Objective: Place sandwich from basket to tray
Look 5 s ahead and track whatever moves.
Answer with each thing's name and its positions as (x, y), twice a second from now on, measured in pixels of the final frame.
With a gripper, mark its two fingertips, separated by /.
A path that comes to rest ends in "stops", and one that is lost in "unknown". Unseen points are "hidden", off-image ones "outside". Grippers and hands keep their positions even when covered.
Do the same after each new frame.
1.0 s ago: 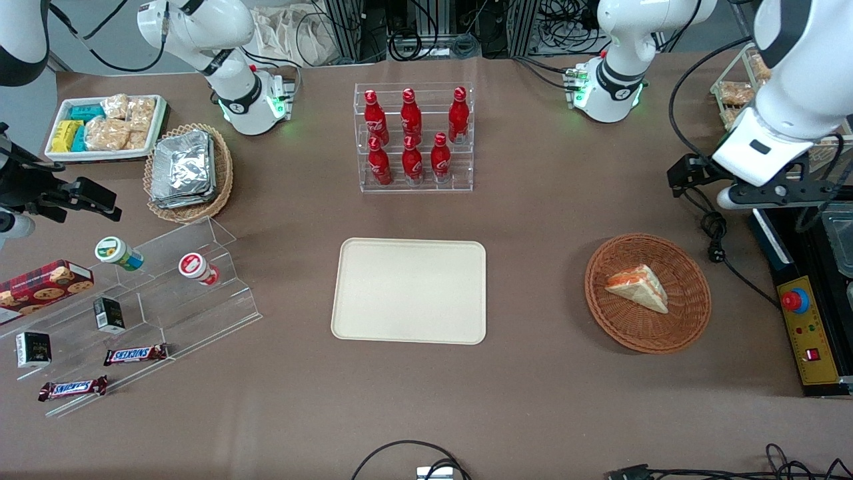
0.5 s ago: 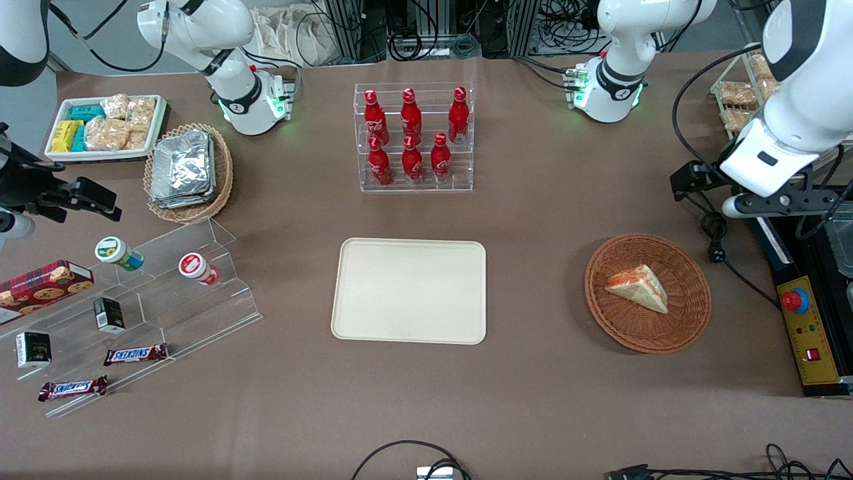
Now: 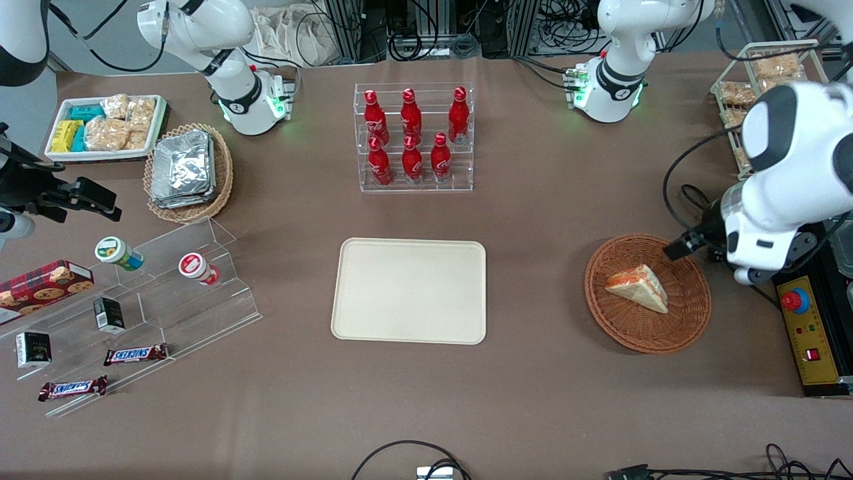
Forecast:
triangular sandwich: (640, 287) (640, 287) (632, 283) (614, 274) (595, 265) (558, 262) (486, 273) (466, 283) (465, 292) stops
gripper: (668, 251)/(703, 227) (644, 284)/(662, 252) (632, 293)/(648, 264) (637, 287)/(643, 275) (637, 258)/(642, 253) (545, 226)/(553, 224) (475, 244)/(482, 244) (460, 266)/(466, 266) (465, 274)/(471, 274) (451, 284)/(479, 276) (489, 285)/(527, 271)

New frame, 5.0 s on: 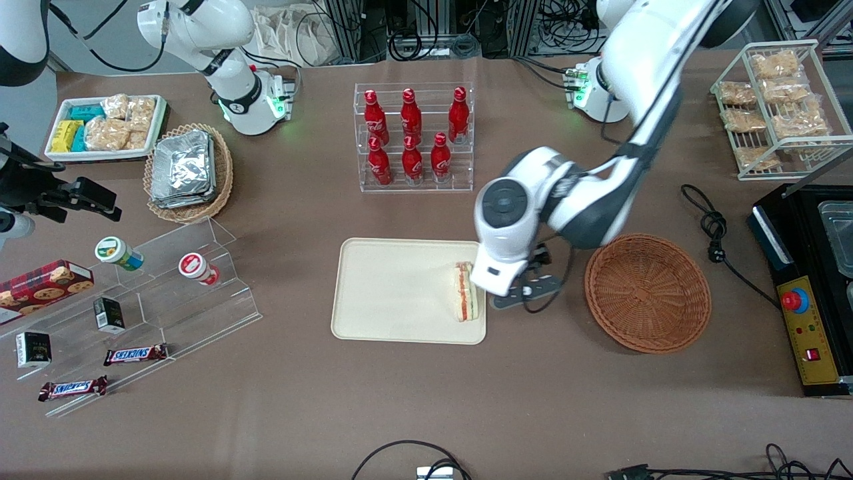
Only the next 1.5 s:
gripper: (495, 284)/(534, 270) (585, 258)/(629, 249) (656, 235)/(704, 230) (661, 225)/(712, 221)

